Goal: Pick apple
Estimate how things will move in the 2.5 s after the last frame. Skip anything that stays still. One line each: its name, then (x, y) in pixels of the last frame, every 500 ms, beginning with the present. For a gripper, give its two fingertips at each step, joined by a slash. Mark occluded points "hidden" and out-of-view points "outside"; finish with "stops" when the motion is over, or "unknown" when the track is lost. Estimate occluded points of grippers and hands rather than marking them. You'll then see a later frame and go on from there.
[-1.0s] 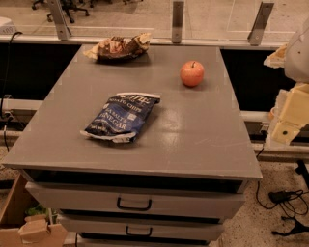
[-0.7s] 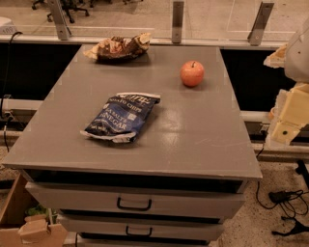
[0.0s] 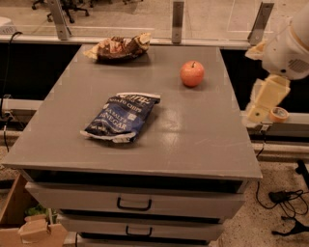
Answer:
robot gripper: (249, 125)/(246, 116) (226, 107)/(226, 99) (205, 94)/(206, 86) (196, 90)/(199, 80) (191, 88)/(195, 76) (187, 86)/(192, 74)

